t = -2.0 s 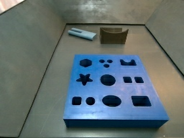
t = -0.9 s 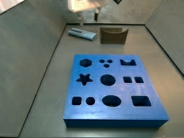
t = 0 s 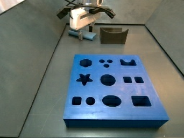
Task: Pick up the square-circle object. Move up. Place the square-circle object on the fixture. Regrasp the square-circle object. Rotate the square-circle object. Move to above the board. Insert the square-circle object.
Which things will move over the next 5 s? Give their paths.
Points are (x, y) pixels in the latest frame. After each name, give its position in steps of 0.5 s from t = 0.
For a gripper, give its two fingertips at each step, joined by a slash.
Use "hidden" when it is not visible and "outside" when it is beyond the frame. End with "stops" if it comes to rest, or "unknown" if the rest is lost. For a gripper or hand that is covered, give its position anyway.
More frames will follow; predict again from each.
light blue square-circle peg: (82, 34) (83, 34) (83, 33) (83, 29) (83, 25) (83, 18) (82, 6) (86, 3) (96, 5) (105, 6) (109, 3)
gripper: (91, 34)/(82, 39) (88, 35)/(83, 38) (88, 35)/(84, 37) (87, 34)/(84, 36) (88, 27)/(84, 29) (88, 20)/(84, 22) (88, 7)/(83, 9) (90, 3)/(85, 4) (101, 7)/(94, 8) (110, 8)/(101, 9) (114, 5)/(105, 6)

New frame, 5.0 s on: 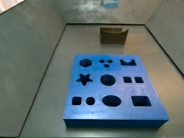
light blue square-circle peg: (109, 3) (116, 1) (117, 2) (116, 10) (115, 23) (115, 29) (114, 30) stops
gripper: (114, 5)/(105, 6) (121, 4)/(112, 5) (122, 4)/(113, 4) (120, 12)/(112, 12) (119, 28)/(111, 27) (119, 29)/(112, 29) (126, 26)/(108, 25) (129, 11)/(109, 11) (123, 8)/(103, 7) (113, 7)/(93, 6) (100, 24)/(81, 22)

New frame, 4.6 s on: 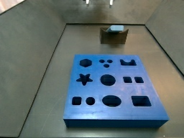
gripper: (111, 7)/(91, 6) (99, 28)/(81, 25) (98, 32)/(82, 26) (96, 33)/(85, 23) (95, 34)/(88, 20) (93, 33)/(91, 16) (90, 33)/(92, 15) (90, 33)/(91, 15) (93, 33)/(93, 14) (101, 33)/(101, 14) (107, 33)/(107, 14)

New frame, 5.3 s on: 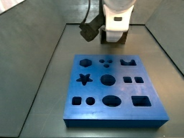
light blue square-circle peg: hidden hidden (114, 27) (107, 16) (100, 6) (90, 2) (80, 0) (76, 0) (75, 1) (72, 3) (75, 3)
gripper: (110, 33)/(110, 15) (114, 33)/(115, 15) (117, 30)/(118, 19) (111, 19)/(112, 10) (102, 4)/outside outside outside outside outside outside outside

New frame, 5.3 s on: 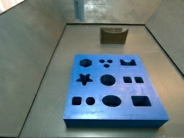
light blue square-circle peg: (78, 3) (80, 4) (80, 4) (80, 6) (80, 14) (81, 24) stops
gripper: outside outside outside outside (76, 3)/(85, 3) (77, 17)/(86, 17) (77, 17)/(86, 17) (77, 17)/(86, 17) (72, 10)/(91, 10) (70, 1)/(91, 0) (71, 2)/outside

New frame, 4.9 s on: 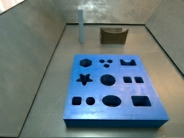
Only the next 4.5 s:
gripper: (70, 2)/outside (72, 3)/outside (74, 3)/outside (78, 4)/outside (81, 4)/outside (85, 3)/outside (88, 3)/outside (90, 2)/outside (90, 1)/(70, 1) (90, 9)/(70, 9)

